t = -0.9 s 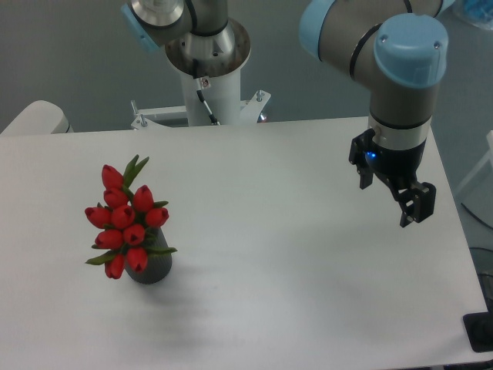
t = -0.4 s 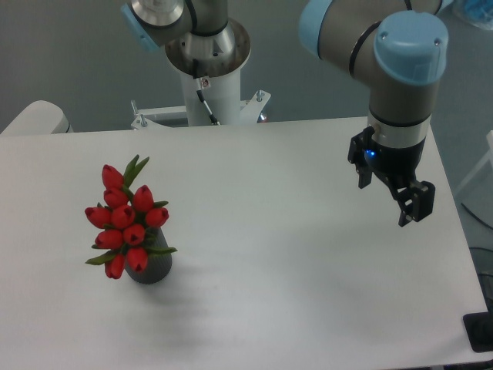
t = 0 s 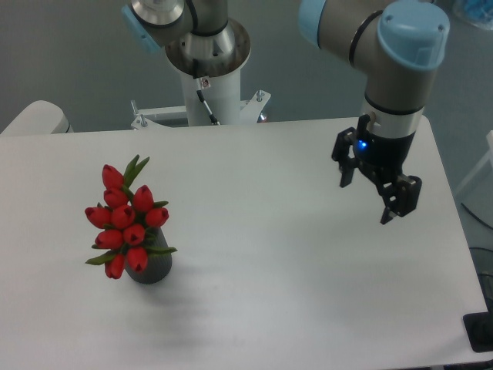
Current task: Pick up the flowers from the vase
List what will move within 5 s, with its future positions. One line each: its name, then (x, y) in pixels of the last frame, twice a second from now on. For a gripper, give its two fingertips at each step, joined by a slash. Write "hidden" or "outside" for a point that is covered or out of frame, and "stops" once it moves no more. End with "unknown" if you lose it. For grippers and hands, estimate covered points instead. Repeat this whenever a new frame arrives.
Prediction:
gripper: (383, 219)/(345, 185) (324, 226)/(287, 193) (256, 204)/(221, 172) (220, 209)/(185, 175) (192, 216)/(162, 181) (180, 228)/(149, 192) (162, 237)/(132, 200) (148, 238)/(121, 201) (140, 240)/(114, 201) stops

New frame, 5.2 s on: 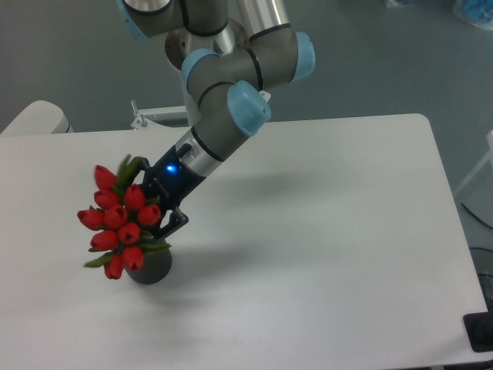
red tulip bouquet: (122, 223) (121, 220) (122, 222) (128, 214) (126, 197) (142, 172) (186, 146) (285, 144) (356, 165) (388, 192) (383, 207)
gripper: (135, 240)/(114, 209) (133, 237)/(120, 217) (133, 234)/(123, 220) (136, 226)/(127, 214) (130, 215)/(119, 202) (134, 200)/(120, 187) (163, 174)/(147, 161) (267, 166)/(249, 156) (356, 196)/(339, 189) (392, 219)/(375, 214) (382, 227)/(366, 221)

